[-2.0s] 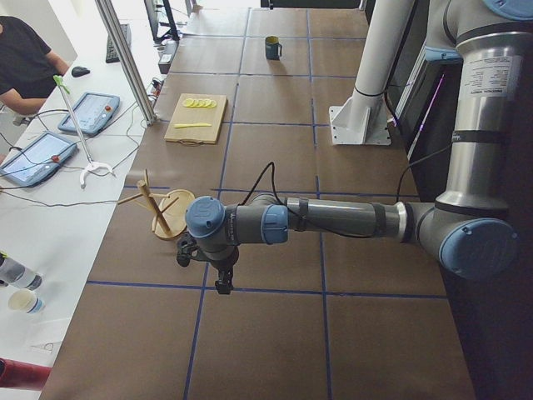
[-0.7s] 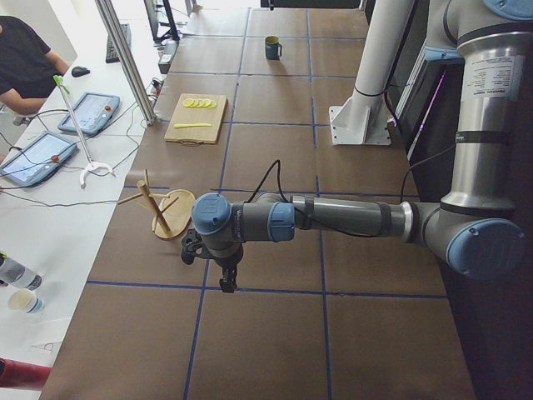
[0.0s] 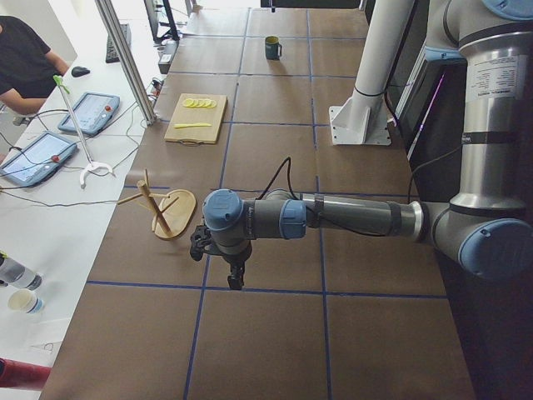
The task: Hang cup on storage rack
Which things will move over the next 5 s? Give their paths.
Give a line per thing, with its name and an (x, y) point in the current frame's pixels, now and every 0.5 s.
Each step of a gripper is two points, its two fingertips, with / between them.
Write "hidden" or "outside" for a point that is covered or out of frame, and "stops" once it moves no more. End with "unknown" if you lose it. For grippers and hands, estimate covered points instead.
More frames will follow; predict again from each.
dark teal mug: (272, 47) (272, 47) (272, 47) (272, 47) (272, 47) (272, 47) (272, 47) (270, 54) (267, 67) (266, 84) (265, 100)
robot's right gripper: (274, 12)/(272, 7) (273, 14)/(272, 9) (270, 21)/(269, 15) (269, 34)/(269, 29) (270, 39)/(270, 33) (271, 42)/(271, 38) (272, 41)/(272, 41) (268, 42)/(268, 42) (266, 65)/(266, 65) (263, 93)/(263, 92) (262, 103)/(263, 103)

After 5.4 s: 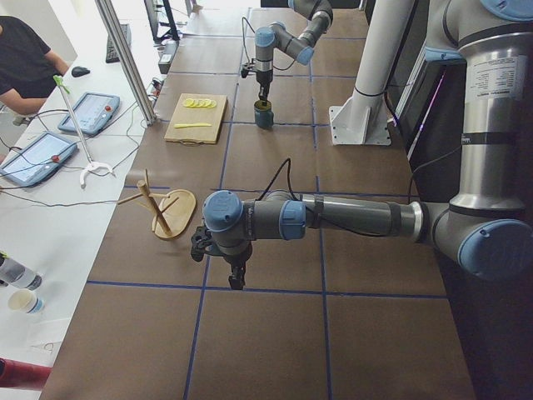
robot's left gripper: (241, 283)/(246, 254) (241, 283)/(246, 254) (241, 283)/(246, 254) (237, 272)/(243, 243) (237, 207)/(251, 186) (236, 164)/(251, 148) (235, 145)/(252, 134) (248, 129)/(264, 119) (261, 125)/(277, 116) (266, 125)/(280, 116) (268, 123)/(280, 114)
robot's right gripper: (264, 105)/(264, 104) (263, 107)/(266, 101) (262, 106)/(266, 97) (261, 86)/(264, 78) (259, 59)/(261, 52) (261, 37)/(262, 30) (261, 28)/(262, 20) (262, 20)/(264, 13) stops

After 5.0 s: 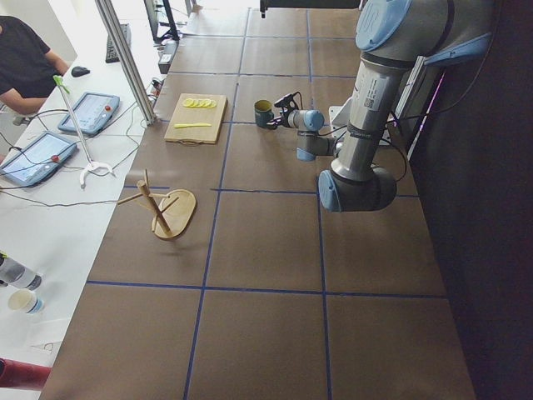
dark teal mug: (264, 114) (264, 114) (264, 114) (264, 114) (262, 113) (248, 108) (233, 103) (216, 113) (197, 132) (178, 150) (165, 148)
robot's left gripper: (268, 123)/(280, 114) (267, 124)/(278, 117) (267, 125)/(276, 119) (269, 123)/(274, 119) (270, 121)/(273, 119) (257, 107)/(260, 105) (245, 104)/(247, 101) (232, 117)/(233, 113) (214, 129)/(213, 125) (192, 144)/(189, 141) (178, 141)/(174, 138)

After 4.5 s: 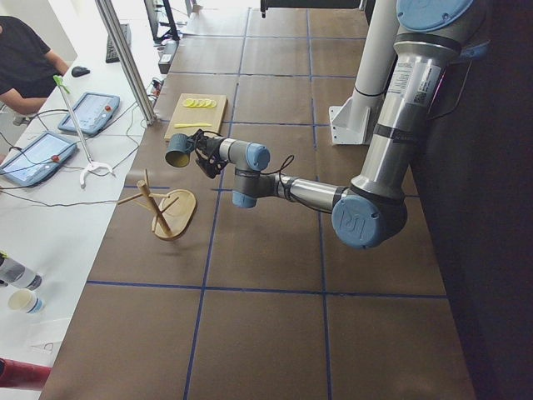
dark teal mug: (179, 150) (166, 148) (159, 152) (152, 157) (147, 162) (149, 169) (150, 172) (150, 174) stops
robot's left gripper: (193, 144)/(191, 140) (179, 142)/(175, 139) (165, 139)/(161, 137) (158, 144)/(154, 142) (159, 155)/(155, 153) (160, 162)/(156, 160) (162, 165)/(158, 164) (162, 167)/(158, 165) (163, 169)/(159, 167) (164, 171)/(160, 170) (171, 175)/(158, 169)

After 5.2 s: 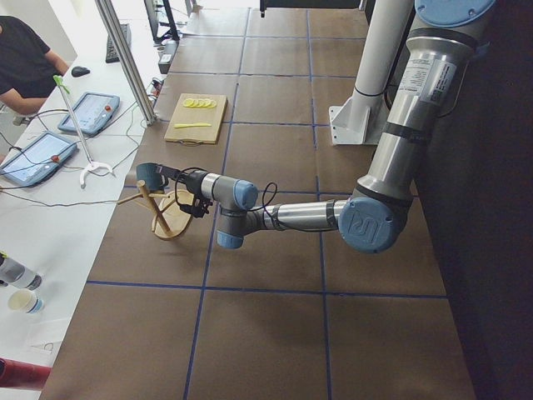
robot's left gripper: (176, 178)/(158, 170) (189, 198)/(177, 179) (194, 230)/(194, 204) (180, 267)/(189, 240) (182, 287)/(190, 258) (209, 293)/(215, 262) (248, 293)/(252, 264) (262, 299)/(268, 269) (265, 292)/(270, 263) (262, 294)/(268, 264) (260, 293)/(265, 263)
robot's right gripper: (263, 17)/(265, 10) (263, 17)/(265, 10) (263, 16)/(265, 9) (263, 14)/(264, 7) (270, 13)/(269, 5) (270, 10)/(270, 3) (269, 8)/(270, 1) (270, 8)/(270, 1) (273, 9)/(272, 1) stops

